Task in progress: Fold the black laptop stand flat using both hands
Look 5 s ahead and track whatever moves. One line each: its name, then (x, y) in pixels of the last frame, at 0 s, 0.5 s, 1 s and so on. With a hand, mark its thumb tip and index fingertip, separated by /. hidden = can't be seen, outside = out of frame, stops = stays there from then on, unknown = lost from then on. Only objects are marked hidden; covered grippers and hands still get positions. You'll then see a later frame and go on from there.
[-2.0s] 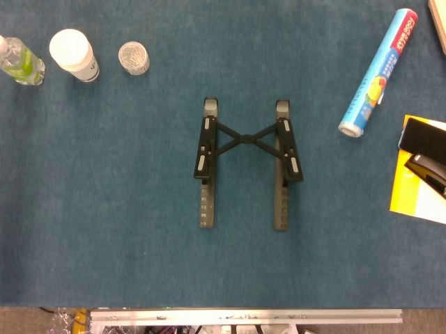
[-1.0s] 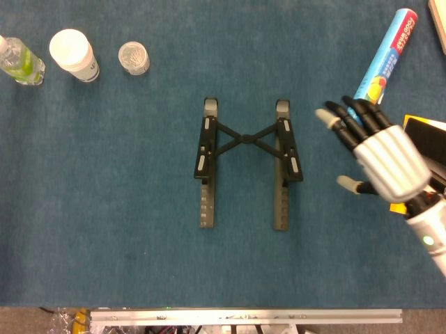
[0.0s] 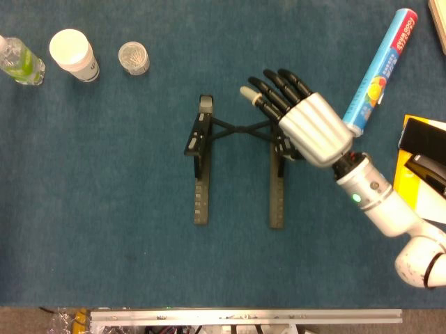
black folding laptop stand: (240, 152) (241, 148) (242, 143) (242, 140) stops
right robot hand: (282, 150)/(242, 90) (282, 118)/(251, 54) (291, 96)/(265, 28) (297, 86)/(274, 16) (300, 88)/(277, 16) (302, 122)/(284, 43) (297, 156)/(280, 77) (277, 169)/(256, 97) (275, 172)/(253, 104) (281, 167)/(262, 101) (289, 173)/(269, 104)

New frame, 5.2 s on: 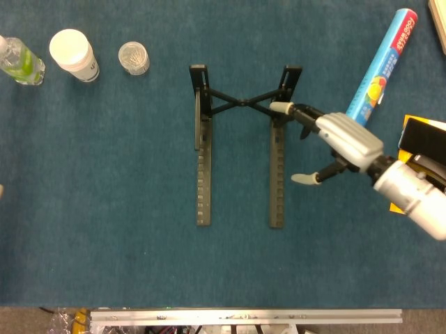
left robot hand: (2, 188)/(0, 122) (72, 194)/(76, 127) (146, 198)/(165, 136) (190, 184)/(210, 124) (219, 166)/(239, 112) (202, 153)/(217, 104) (209, 148)/(224, 102) (214, 149)/(226, 100) (215, 141)/(227, 94) (204, 145)/(215, 97) (160, 144)/(172, 90)
right robot hand: (293, 177)/(271, 106) (323, 168)/(309, 83) (339, 173)/(329, 86) (344, 173)/(336, 86) (348, 170)/(343, 83) (351, 170)/(346, 84) (353, 170)/(350, 83) (352, 172)/(349, 85) (351, 173)/(348, 87) (348, 174)/(344, 87) (347, 161)/(342, 77)

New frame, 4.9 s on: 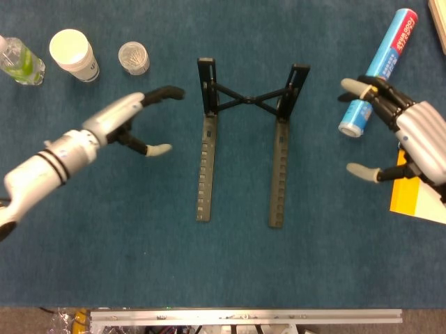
black folding laptop stand: (246, 136) (246, 136) (246, 136) (246, 140) (244, 152) (243, 159) stops
left robot hand: (171, 147)/(184, 94) (124, 135)/(131, 77) (94, 127)/(96, 65) (90, 128)/(91, 66) (93, 130)/(95, 67) (100, 132)/(105, 71) (119, 143)/(138, 88) (143, 153)/(177, 107) (162, 157)/(199, 117) (170, 155)/(206, 115) (164, 153)/(199, 111)
right robot hand: (348, 166)/(342, 82) (336, 143)/(331, 59) (312, 127)/(307, 43) (303, 139)/(294, 56) (309, 175)/(290, 95) (319, 190)/(293, 115) (329, 189)/(285, 134) (324, 188)/(276, 150) (309, 184)/(263, 158) (294, 182)/(245, 160) (283, 181)/(232, 158)

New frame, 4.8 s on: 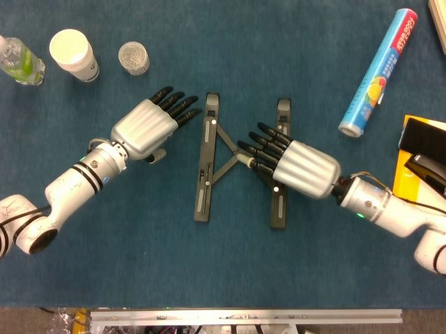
black folding laptop stand: (243, 159) (236, 159) (232, 159) (229, 159) (229, 158) (226, 159) stops
left robot hand: (164, 152)/(201, 111) (163, 154)/(196, 112) (170, 158)/(202, 115) (181, 162)/(213, 119) (186, 164)/(219, 120) (190, 168)/(223, 125) (188, 164)/(220, 121) (153, 138)/(183, 88) (120, 126)/(139, 68) (98, 119)/(110, 56) (95, 119)/(105, 54)
right robot hand: (287, 180)/(238, 157) (278, 182)/(224, 161) (274, 185)/(218, 165) (269, 185)/(213, 165) (263, 184)/(208, 164) (257, 184)/(200, 162) (252, 182)/(196, 160) (260, 181)/(199, 158) (253, 184)/(188, 162) (252, 190)/(186, 172) (253, 192)/(189, 178)

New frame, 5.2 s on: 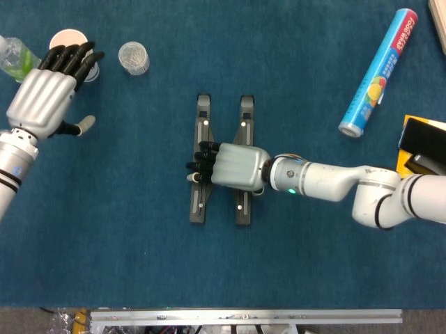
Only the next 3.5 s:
left robot hand: (94, 118)/(104, 54) (93, 118)/(102, 54) (95, 121)/(105, 57) (98, 119)/(107, 55) (80, 121)/(89, 56) (27, 127)/(25, 61) (2, 146)/(0, 80) outside
right robot hand: (252, 192)/(188, 177) (247, 192)/(182, 175) (238, 191)/(174, 169) (237, 192)/(174, 170) (254, 161)/(196, 122) (352, 132)/(325, 61) outside outside

